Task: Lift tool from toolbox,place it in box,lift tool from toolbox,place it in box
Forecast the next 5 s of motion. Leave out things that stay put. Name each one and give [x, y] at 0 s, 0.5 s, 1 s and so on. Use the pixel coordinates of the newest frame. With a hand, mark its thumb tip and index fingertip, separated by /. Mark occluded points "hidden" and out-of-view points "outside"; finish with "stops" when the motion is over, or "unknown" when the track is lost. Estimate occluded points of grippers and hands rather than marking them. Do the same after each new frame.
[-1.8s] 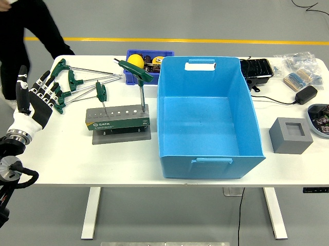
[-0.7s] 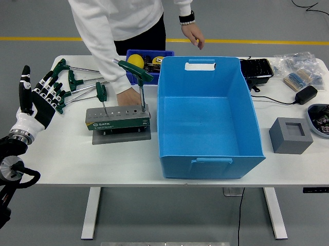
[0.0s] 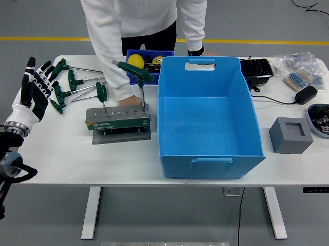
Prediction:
black and white robot hand: [32, 58]/[50, 62] [86, 58]/[72, 38] [119, 78]/[114, 44] [146, 94]/[148, 49] [149, 95]/[150, 56] [151, 96]/[150, 66] [147, 95]/[143, 69] [144, 93]/[134, 74] [143, 93]/[130, 79] [144, 92]/[127, 80] [145, 88]/[127, 76]

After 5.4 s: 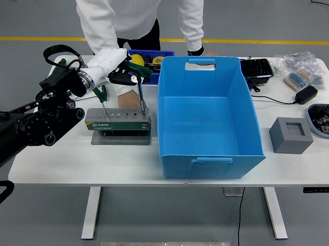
large green T-handle hex key: [137, 81] [144, 76] [147, 68] [152, 44] [167, 30] [191, 49] [212, 91] [213, 93] [209, 99] [210, 128] [216, 157]
small green T-handle hex key: [101, 99] [107, 100] [107, 100] [107, 100] [107, 100] [107, 100] hidden [105, 100] stops
black and white robot hand: [149, 80]/[130, 69] [156, 74]/[137, 59] [159, 66]/[141, 47] [163, 41]/[145, 21] [178, 24]/[160, 6] [202, 42]/[185, 25] [224, 86]/[212, 67] [225, 89]/[213, 71] [222, 94]/[209, 79] [224, 92]/[210, 84] [228, 85]/[215, 77]
human hand on the left: [145, 110]/[147, 120] [148, 110]/[145, 119] [150, 110]/[146, 118] [150, 111]/[146, 117] [151, 108]/[148, 114] [153, 103]/[152, 111] outside [113, 105]/[107, 111] [113, 105]/[107, 111] [114, 105]/[108, 111] [116, 105]/[111, 111]
human hand on the right: [198, 63]/[208, 64] [198, 63]/[208, 64] [200, 61]/[210, 62] [206, 58]/[213, 61] [208, 61]/[211, 69] [199, 45]/[203, 55] [173, 14]/[182, 20] [173, 28]/[175, 32] [171, 29]/[173, 33] [181, 28]/[183, 33] [201, 37]/[208, 44]

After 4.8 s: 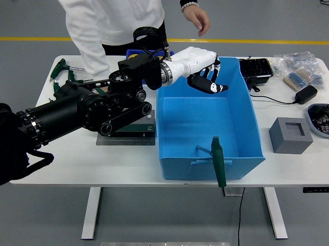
large green T-handle hex key: [215, 158] [218, 157] [219, 156] [217, 146] [201, 142] [199, 139] stops
black and white robot hand: [227, 88]/[214, 80] [220, 82]/[207, 74] [173, 85]/[164, 76] [149, 90]/[139, 82] [141, 107]/[130, 97] [133, 114]/[121, 102] [126, 116]/[115, 103] [123, 117]/[113, 103] [123, 118]/[113, 103] [121, 117]/[111, 103] [118, 112]/[112, 98]
human hand on the left: [116, 105]/[111, 111] outside [124, 108]/[118, 113] [124, 108]/[117, 113] [124, 108]/[118, 113] [124, 108]/[117, 113] [125, 108]/[118, 113] [124, 108]/[118, 113] [121, 103]/[116, 107] [114, 78]/[109, 82] [99, 56]/[95, 63]
human hand on the right: [200, 29]/[200, 36] [201, 61]/[216, 69] [199, 127]/[213, 138] [197, 129]/[205, 132] [194, 109]/[201, 114] [197, 90]/[202, 93] [194, 29]/[193, 34] [182, 28]/[184, 30] [185, 32]/[186, 35] [184, 33]/[185, 35] [182, 33]/[184, 36]

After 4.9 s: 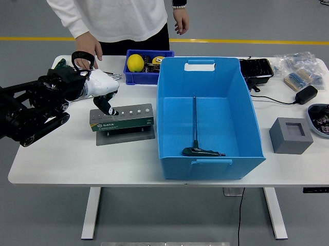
small green T-handle hex key: [107, 99] [112, 94] [116, 87] [122, 73] [143, 55] [188, 84] [178, 127] [174, 135] [174, 129] stops
black and white robot hand: [118, 114]/[111, 99] [120, 106]/[115, 92] [125, 96]/[118, 81] [135, 80]/[123, 65] [159, 59]/[141, 47] [204, 91]/[186, 77] [213, 111]/[211, 86] [211, 112]/[215, 80] [180, 82]/[180, 56] [107, 70]/[119, 57] [79, 69]/[91, 73]
human hand on the left: [101, 60]/[97, 68] [90, 41]/[85, 42] [85, 19]/[80, 16] outside outside outside outside outside outside outside outside
human hand on the right: [179, 32]/[181, 34] [192, 39]/[195, 40] [187, 44]/[191, 44] [144, 42]/[149, 43] [64, 20]/[69, 24] outside outside outside outside outside outside

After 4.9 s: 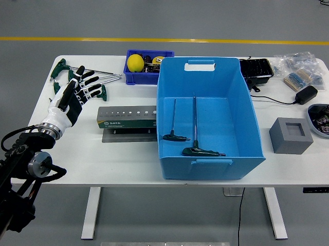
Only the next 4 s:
black and white robot hand: [83, 67]/[94, 72] [64, 78]/[79, 75] [50, 82]/[66, 77] [46, 69]/[66, 74] [41, 65]/[64, 68] [40, 62]/[63, 65] [41, 60]/[63, 63] stops

